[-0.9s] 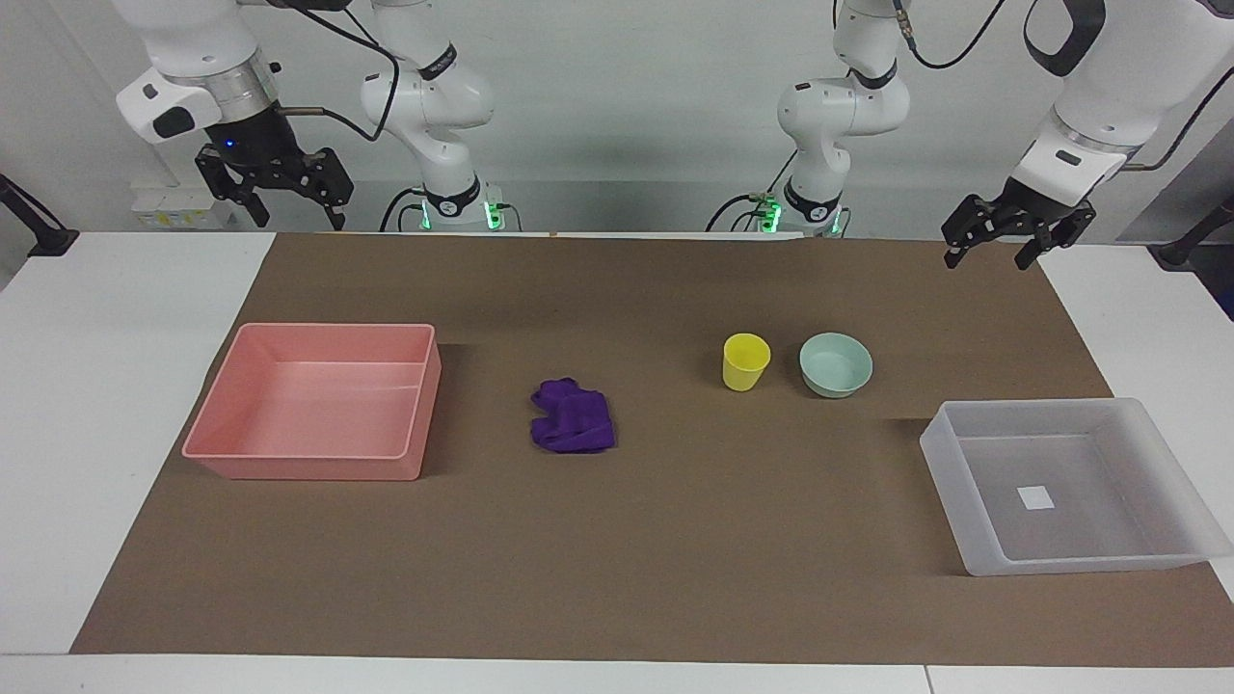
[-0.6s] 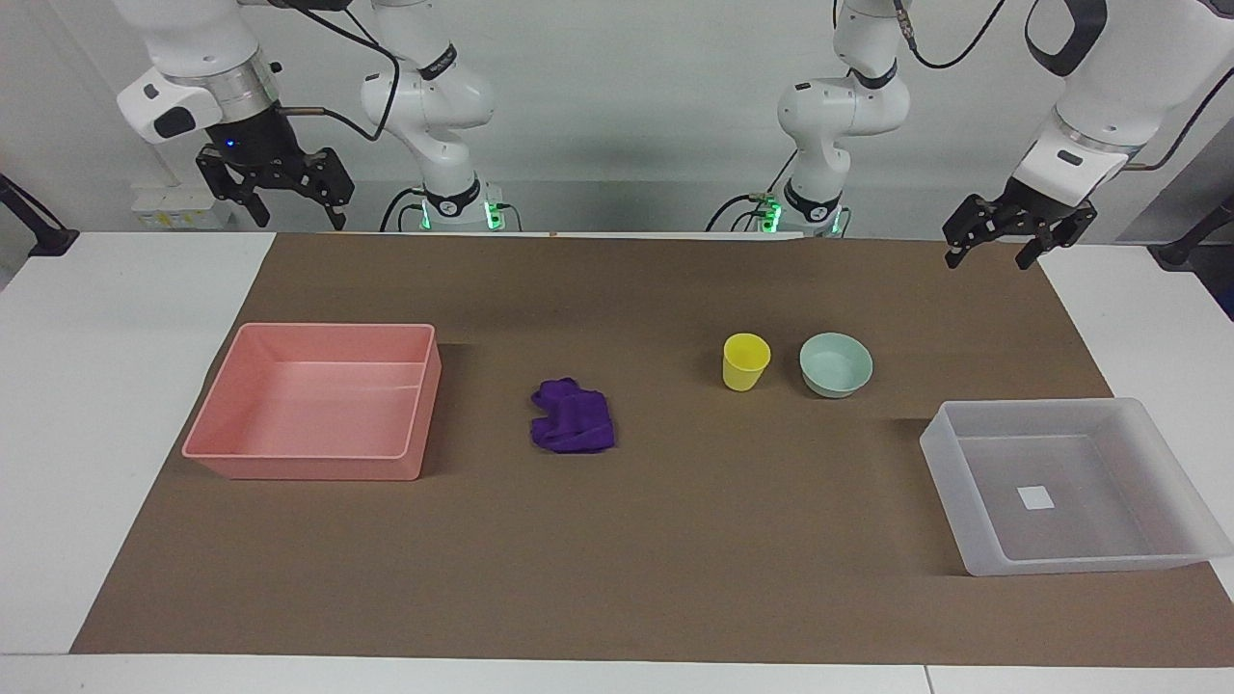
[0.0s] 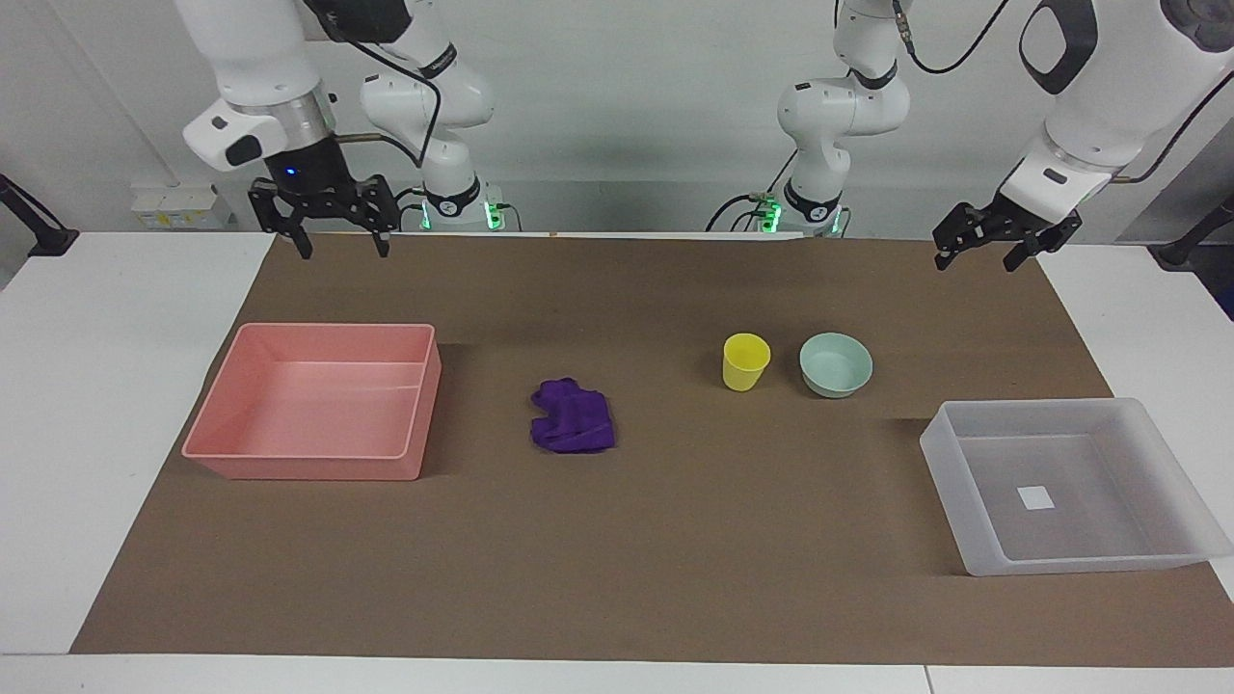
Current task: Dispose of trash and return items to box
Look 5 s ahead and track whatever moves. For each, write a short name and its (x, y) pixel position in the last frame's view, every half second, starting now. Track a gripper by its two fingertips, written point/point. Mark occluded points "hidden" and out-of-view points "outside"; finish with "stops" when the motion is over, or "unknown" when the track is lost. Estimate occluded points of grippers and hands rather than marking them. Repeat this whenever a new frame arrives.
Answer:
purple crumpled cloth: (573, 416) (573, 416) (573, 416) (574, 418) (562, 400) (462, 355) (382, 380) (346, 404) (351, 414) stops
pale green bowl: (835, 364) (835, 364) (835, 364) (835, 364) (826, 352) (864, 321) (978, 383) (1032, 440) (1023, 472) stops
robot's left gripper: (943, 265)/(1007, 266) (889, 299)/(945, 301) (840, 340)/(890, 340) (835, 357)/(864, 355) (851, 353)/(853, 353) (892, 320)/(894, 320) (1021, 379)/(1023, 379) (1076, 457)/(1078, 457) (1049, 478)/(1061, 479) (1045, 448)/(1106, 455) (916, 359)/(976, 371)
robot's right gripper: (310, 254)/(381, 252) (469, 367)/(531, 362) (551, 420)/(604, 414) (567, 427)/(584, 425) (557, 395)/(563, 395) (448, 341)/(454, 341) (329, 373)/(335, 373) (335, 397)/(350, 398) (311, 384)/(369, 387) (329, 326)/(391, 334) (295, 253)/(361, 261)

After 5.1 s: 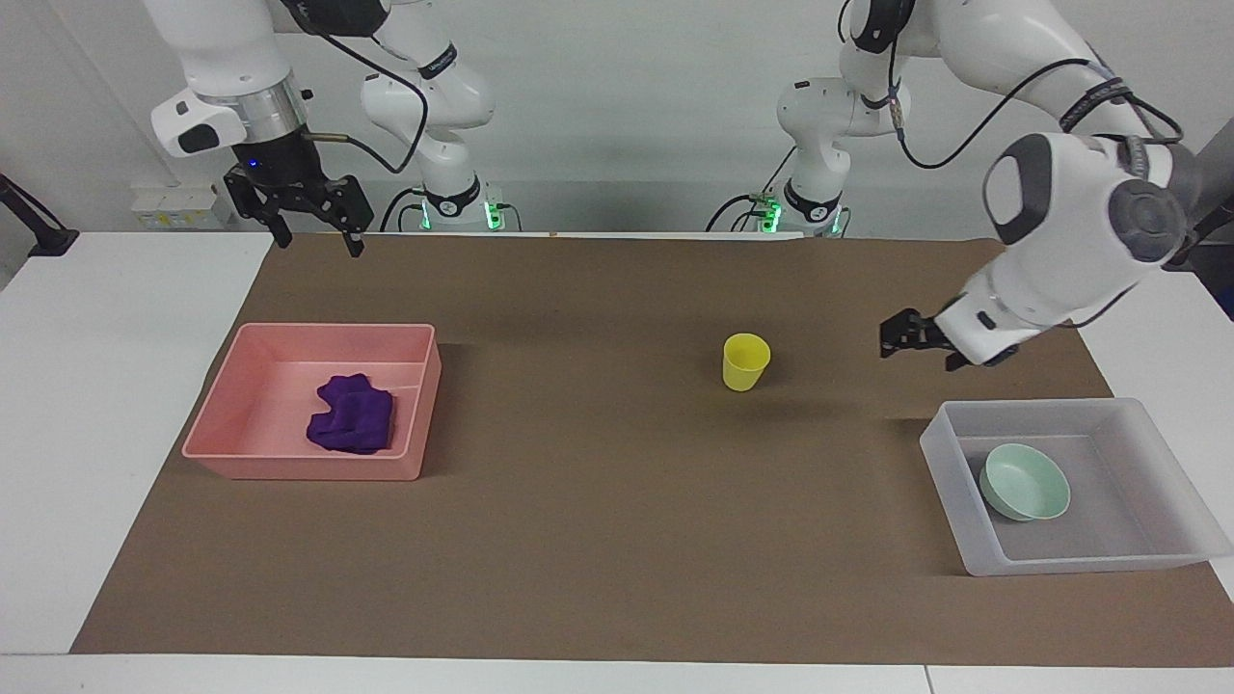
yellow cup: (744, 360) (744, 360) (744, 360) (741, 353) (797, 339) (901, 332) (1028, 410) (1046, 455) (1033, 471) (1044, 481) (1041, 478)
robot's left gripper: (889, 353)/(949, 366) (763, 338)/(814, 351) (741, 348)/(780, 359) (759, 356)/(761, 356) (784, 348)/(785, 348) (927, 330)/(929, 331) (1068, 414)/(1071, 415) (1080, 461)/(1083, 462) (1053, 460)/(1075, 469) (1030, 450)/(1099, 479) (1002, 394)/(1071, 415)
robot's right gripper: (289, 245)/(356, 253) (275, 223)/(342, 230) (279, 226)/(346, 232) (282, 228)/(349, 235) stops

